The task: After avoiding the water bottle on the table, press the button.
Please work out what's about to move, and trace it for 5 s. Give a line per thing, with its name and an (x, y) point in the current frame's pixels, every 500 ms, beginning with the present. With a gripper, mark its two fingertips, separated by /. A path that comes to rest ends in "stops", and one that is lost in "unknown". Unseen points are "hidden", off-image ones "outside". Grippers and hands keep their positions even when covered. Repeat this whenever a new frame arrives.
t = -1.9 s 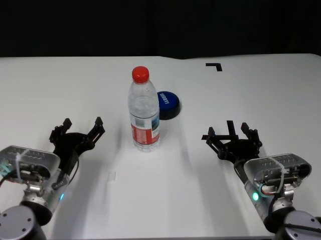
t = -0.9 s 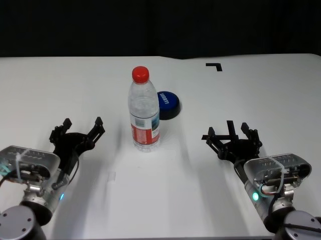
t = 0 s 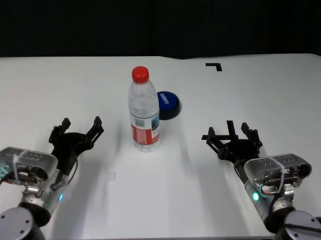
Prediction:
robot's left gripper: (54, 112)/(87, 116) (52, 105)/(86, 111) (65, 102)/(98, 113) (75, 109)/(106, 121) (82, 110)/(113, 123) (90, 106)/(120, 120) (96, 103)/(125, 117) (95, 102)/(124, 117) (85, 103)/(115, 116) (70, 103)/(103, 115) (54, 104)/(89, 115)

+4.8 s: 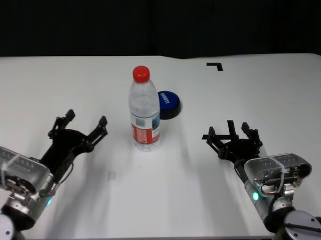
robot's left gripper: (61, 103)/(95, 115) (44, 107)/(80, 116) (34, 114)/(71, 122) (32, 123)/(69, 130) (33, 128)/(69, 134) (33, 126)/(69, 133) (29, 117)/(66, 125) (28, 104)/(64, 113) (30, 91)/(66, 101) (36, 81)/(70, 93) (44, 74)/(77, 86)

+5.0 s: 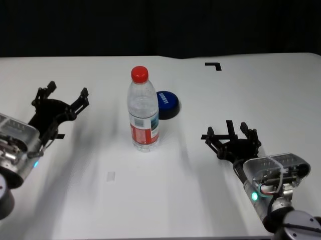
robot's left gripper: (44, 74)/(77, 86) (51, 69)/(83, 82) (58, 68)/(89, 81) (64, 64)/(94, 78) (70, 61)/(99, 75) (78, 58)/(105, 73) (85, 57)/(112, 72) (91, 56)/(117, 71) (97, 55)/(123, 71) (101, 55)/(127, 70) (103, 55)/(129, 70)

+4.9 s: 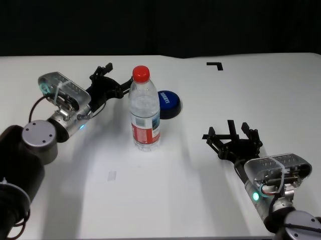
robot's left gripper: (104, 55)/(129, 70) (100, 53)/(125, 69) (91, 51)/(117, 66) (79, 51)/(107, 65) (70, 54)/(99, 67) (62, 59)/(92, 71) (54, 63)/(86, 74) (45, 69)/(78, 79) (35, 75)/(70, 85) (28, 84)/(64, 93) (27, 93)/(63, 101)

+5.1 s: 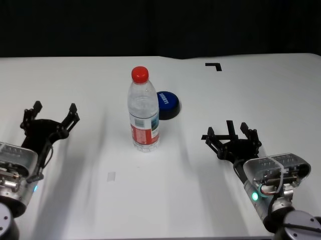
robot's left gripper: (27, 95)/(63, 103) (27, 102)/(63, 109) (28, 108)/(65, 114) (32, 112)/(68, 119) stops
robot's right gripper: (211, 125)/(242, 121) (211, 125)/(242, 121) (211, 125)/(242, 121) (211, 125)/(242, 121) (211, 125)/(242, 121) (211, 125)/(242, 121) (213, 120)/(244, 117) (216, 110)/(247, 106) (216, 100)/(247, 95) (211, 97)/(241, 91) (201, 96)/(230, 89)

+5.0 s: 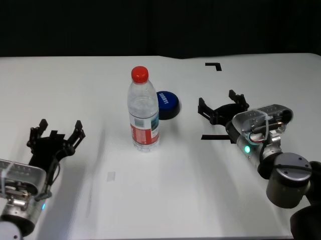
robot's right gripper: (201, 96)/(230, 89) (193, 93)/(221, 85) (189, 88)/(216, 80) (183, 86)/(210, 78) (176, 86)/(202, 77) (170, 85)/(195, 76) (167, 88)/(191, 78) (166, 92)/(191, 82) (168, 86)/(193, 77) (173, 76)/(200, 68) (181, 80)/(209, 73)

